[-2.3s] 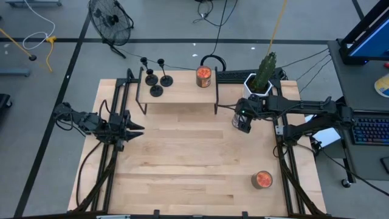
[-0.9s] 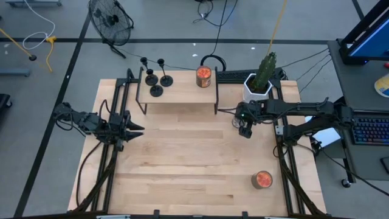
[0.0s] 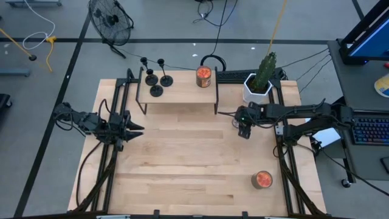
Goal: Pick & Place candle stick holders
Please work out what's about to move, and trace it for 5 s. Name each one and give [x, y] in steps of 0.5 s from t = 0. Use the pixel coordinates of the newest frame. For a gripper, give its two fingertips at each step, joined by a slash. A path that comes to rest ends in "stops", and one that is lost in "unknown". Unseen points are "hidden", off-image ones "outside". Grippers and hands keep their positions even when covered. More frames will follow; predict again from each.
silver glass candle jar: [240, 120] [240, 120] [240, 120] [234, 126] [220, 127] [206, 118] [198, 100] [196, 92] [194, 93] [195, 93] [203, 93]
robot's left gripper: [144, 129]/[143, 133] [144, 129]/[143, 133] [144, 128]/[143, 133] [144, 128]/[143, 132] [144, 128]/[143, 132] [143, 127]/[142, 131] [143, 127]/[142, 131] [143, 126]/[141, 130] [142, 124]/[141, 128] [146, 118]/[146, 122] [149, 120]/[149, 124]
robot's right gripper: [239, 125]/[243, 117] [239, 122]/[240, 119] [237, 122]/[237, 122] [234, 127]/[234, 127] [221, 132]/[221, 132] [206, 124]/[206, 124] [200, 103]/[200, 103] [198, 98]/[198, 98] [195, 99]/[195, 99] [196, 99]/[196, 99] [204, 97]/[204, 97]

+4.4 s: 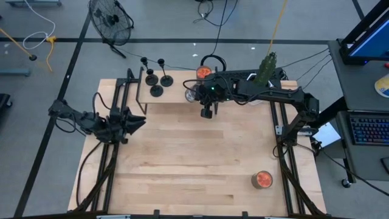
silver glass candle jar: [193, 93] [201, 93] [205, 92] [205, 92] [205, 92] [207, 93] [208, 94] [208, 94] [207, 94] [205, 93] [201, 90]
robot's right gripper: [195, 98]/[195, 98] [202, 99]/[202, 99] [206, 94]/[206, 94] [205, 96]/[205, 96] [204, 97]/[204, 96] [201, 96]/[202, 92] [200, 90]/[201, 85] [222, 95]/[223, 94] [218, 95]/[218, 95] [214, 94]/[214, 94] [208, 93]/[208, 93]

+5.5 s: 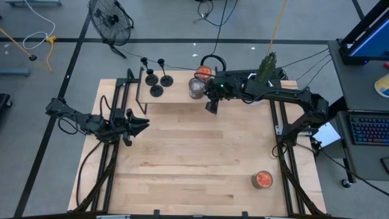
silver glass candle jar: [196, 88] [196, 88] [196, 88] [196, 88] [194, 87] [188, 84] [187, 84] [187, 84] [187, 84] [187, 82] [188, 80]
robot's right gripper: [204, 93]/[204, 93] [198, 93]/[198, 93] [203, 98]/[203, 98] [205, 90]/[205, 90] [201, 89]/[201, 89] [197, 87]/[197, 87] [188, 95]/[188, 95] [182, 96]/[182, 96] [183, 91]/[183, 91] [185, 86]/[185, 86] [183, 86]/[183, 86]

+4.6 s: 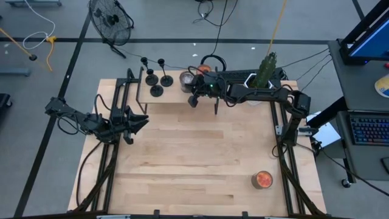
robot's right gripper: [186, 85]/[186, 85] [184, 86]/[184, 86] [209, 56]/[209, 56] [213, 57]/[213, 57] [213, 59]/[213, 59] [209, 76]/[210, 71] [208, 80]/[209, 73] [205, 80]/[206, 73] [204, 82]/[205, 75] [204, 84]/[205, 77] [204, 86]/[204, 79]

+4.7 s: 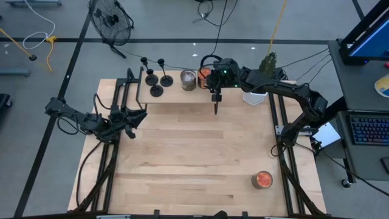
robot's right gripper: [203, 85]/[204, 79] [204, 85]/[204, 79] [214, 95]/[215, 89] [242, 128]/[245, 123] [261, 152]/[264, 147] [269, 167]/[273, 162] [267, 173]/[270, 168] [268, 174]/[271, 170] [266, 176]/[269, 171] [264, 176]/[267, 172] [265, 175]/[265, 174]

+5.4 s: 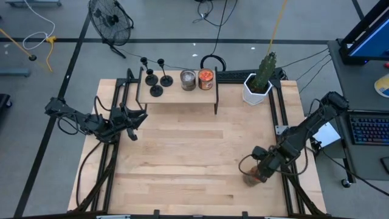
orange-topped candle jar: [253, 176] [234, 155] [215, 133] [203, 106] [201, 101] [198, 95] [197, 92] [198, 93] [200, 94] stops
robot's right gripper: [260, 171]/[260, 171] [241, 148]/[241, 148] [221, 125]/[221, 125] [209, 99]/[209, 99] [207, 86]/[207, 86] [206, 84]/[206, 84] [204, 84]/[204, 84] [204, 85]/[204, 85] [201, 84]/[202, 83] [200, 84]/[201, 82] [198, 80]/[199, 78]

